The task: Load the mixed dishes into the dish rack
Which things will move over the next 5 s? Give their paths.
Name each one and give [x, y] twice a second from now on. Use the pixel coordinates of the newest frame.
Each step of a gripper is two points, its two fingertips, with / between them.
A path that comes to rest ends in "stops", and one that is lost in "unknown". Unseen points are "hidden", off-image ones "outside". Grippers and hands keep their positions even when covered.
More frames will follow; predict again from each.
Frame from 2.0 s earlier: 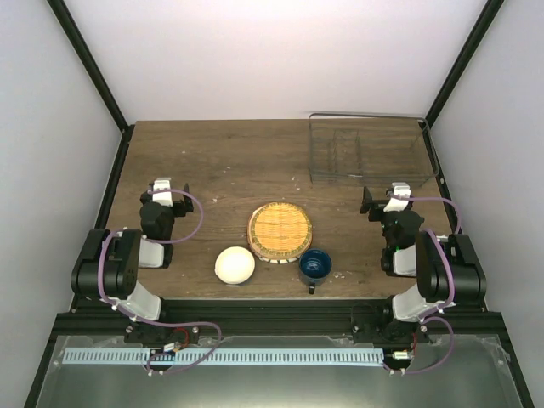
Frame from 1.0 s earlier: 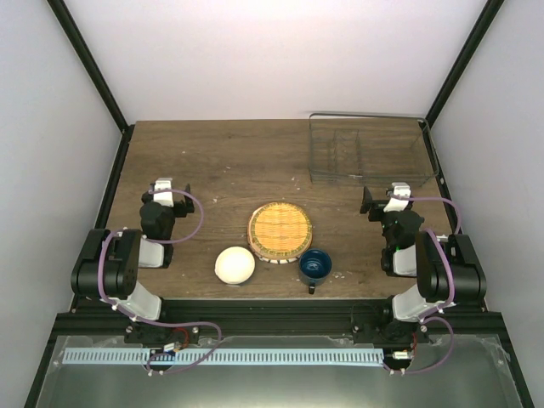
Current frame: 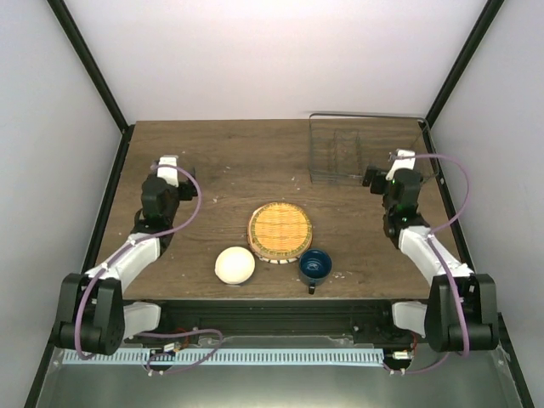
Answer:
wire dish rack: [371, 149] [371, 149] [371, 149] [371, 149] [371, 149] [371, 149] [365, 150] [343, 154] [318, 160] [300, 166] [297, 170]
robot's left gripper: [166, 167]/[192, 167] [161, 155]/[188, 151] [164, 172]/[191, 168] [168, 179]/[194, 174] [169, 179]/[195, 175] [169, 180]/[196, 175] [170, 180]/[197, 176] [171, 181]/[198, 177] stops
robot's right gripper: [371, 162]/[404, 167] [370, 121]/[403, 128] [350, 120]/[381, 126] [336, 129]/[365, 133] [337, 148]/[366, 151] [334, 166]/[362, 168] [329, 174]/[357, 176] [304, 179]/[331, 182] [272, 184]/[299, 186] [263, 191]/[291, 191] [262, 196]/[290, 194]

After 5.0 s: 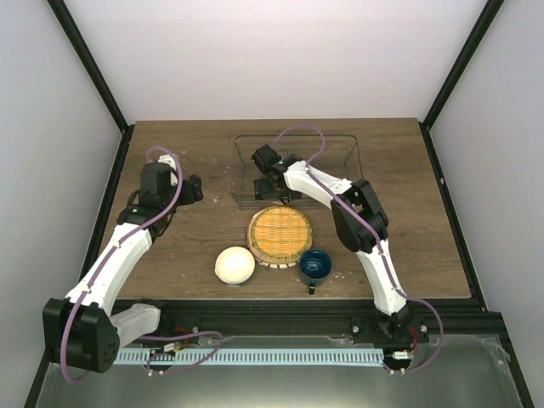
dark blue mug: [315, 267] [315, 267] [315, 267] [315, 267] [315, 267] [315, 267] [315, 267] [314, 270] [311, 274] [281, 216] [253, 184]
robot's left gripper: [173, 184]/[199, 179] [172, 185]/[199, 180] [177, 187]/[204, 184] [212, 189]/[240, 194] [265, 213]/[290, 227] [291, 237]/[314, 255] [295, 254]/[315, 270] [306, 260]/[313, 266] [304, 264]/[304, 264] [275, 206]/[275, 207] [246, 179]/[246, 179]
robot's right gripper: [262, 196]/[290, 194] [257, 187]/[286, 182] [276, 187]/[307, 183] [306, 202]/[340, 201] [354, 208]/[390, 221] [362, 208]/[398, 223] [366, 209]/[402, 225] [367, 210]/[403, 225] [361, 212]/[397, 225] [327, 210]/[359, 214] [284, 217]/[303, 208]

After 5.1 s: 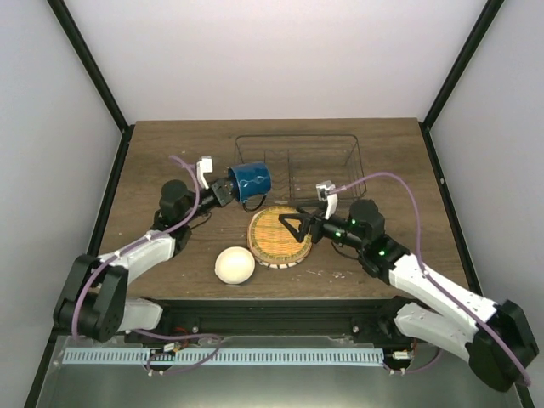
dark blue mug: [250, 182] [250, 198] [256, 204] [256, 202] [257, 202] [260, 201] [279, 175] [301, 149] [322, 154] [330, 160] [328, 163]
robot's left gripper: [245, 177]/[245, 177] [247, 189]/[247, 189] [253, 193]/[253, 193] [252, 192]/[253, 192] [253, 192]/[253, 192] [252, 195]/[255, 200] [233, 193]/[240, 197] [205, 184]/[223, 183] [196, 199]/[216, 197] [198, 202]/[218, 200] [198, 203]/[218, 201]
robot's right gripper: [280, 217]/[295, 206] [269, 223]/[273, 213] [265, 222]/[268, 213] [259, 222]/[261, 218] [260, 223]/[261, 222] [264, 220]/[265, 219] [280, 192]/[282, 191] [303, 166]/[306, 166] [323, 163]/[327, 164] [335, 169]/[338, 170] [333, 175]/[337, 175]

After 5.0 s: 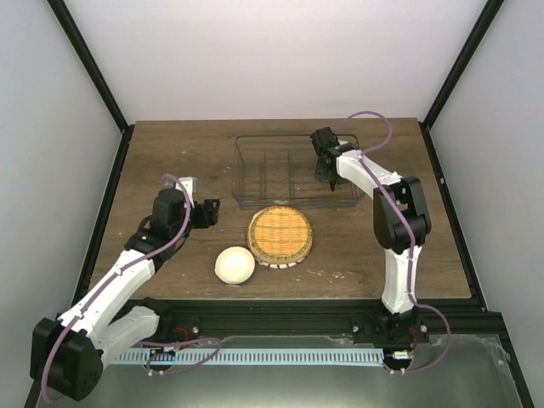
white and teal bowl: [235, 265] [235, 265] [235, 265] [235, 265] [235, 265] [237, 266] [242, 264] [248, 248] [254, 224] [258, 211] [259, 208]
robot's left gripper: [198, 202]/[218, 201] [198, 206]/[218, 205] [200, 215]/[221, 214] [202, 230]/[224, 230] [209, 252]/[232, 254] [215, 261]/[227, 261] [228, 264]/[228, 264] [235, 252]/[236, 252] [238, 208]/[239, 208] [245, 206]/[246, 206] [249, 203]/[249, 203]
robot's right gripper: [333, 175]/[337, 175] [333, 170]/[339, 171] [330, 164]/[343, 167] [325, 154]/[348, 157] [318, 164]/[343, 166] [321, 166]/[346, 168] [321, 174]/[346, 176] [301, 184]/[328, 185] [284, 197]/[306, 196] [272, 206]/[290, 204] [265, 211]/[282, 209]

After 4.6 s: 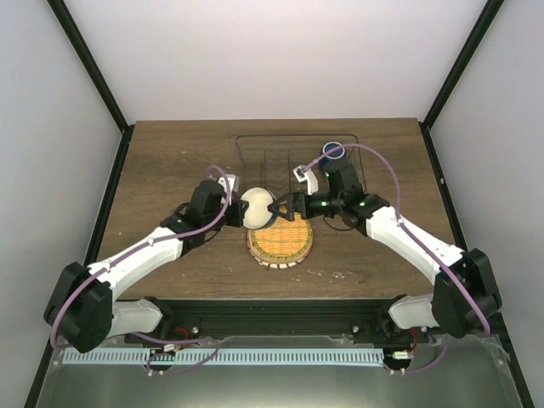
white and teal bowl: [258, 208] [260, 208] [261, 207] [262, 207] [262, 207] [268, 197] [278, 180] [302, 174] [307, 175] [309, 180] [311, 183]
robot's left gripper: [247, 203]/[247, 204] [249, 203]/[250, 203] [251, 203]/[252, 203] [251, 201]/[251, 201] [251, 201]/[254, 201] [244, 201]/[261, 203] [223, 201]/[250, 204] [212, 210]/[240, 213] [211, 213]/[239, 216] stops
robot's right gripper: [268, 208]/[285, 206] [264, 211]/[280, 209] [257, 215]/[271, 212] [259, 214]/[269, 213] [259, 214]/[270, 212] [262, 215]/[274, 213] [271, 187]/[289, 185] [295, 179]/[317, 176] [305, 180]/[325, 175] [306, 186]/[325, 179] [311, 189]/[328, 181]

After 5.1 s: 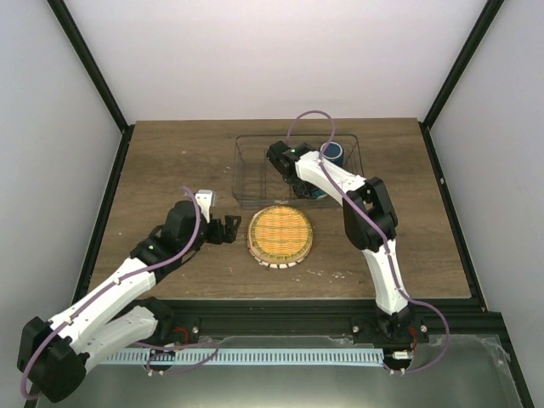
robot's left gripper: [213, 215]/[240, 218] [214, 217]/[242, 220] [215, 218]/[242, 221] [216, 218]/[243, 221] [217, 219]/[244, 222] [217, 218]/[245, 221] [219, 216]/[246, 219] [221, 191]/[249, 196] [229, 211]/[256, 219] [244, 228]/[268, 235] [252, 230]/[273, 236]
robot's right gripper: [311, 189]/[329, 181] [309, 190]/[327, 180] [303, 192]/[325, 180] [300, 193]/[325, 178] [294, 194]/[319, 179] [290, 194]/[316, 178] [284, 195]/[311, 180] [297, 197]/[329, 187] [305, 221]/[331, 215] [302, 228]/[331, 223] [304, 227]/[334, 222]

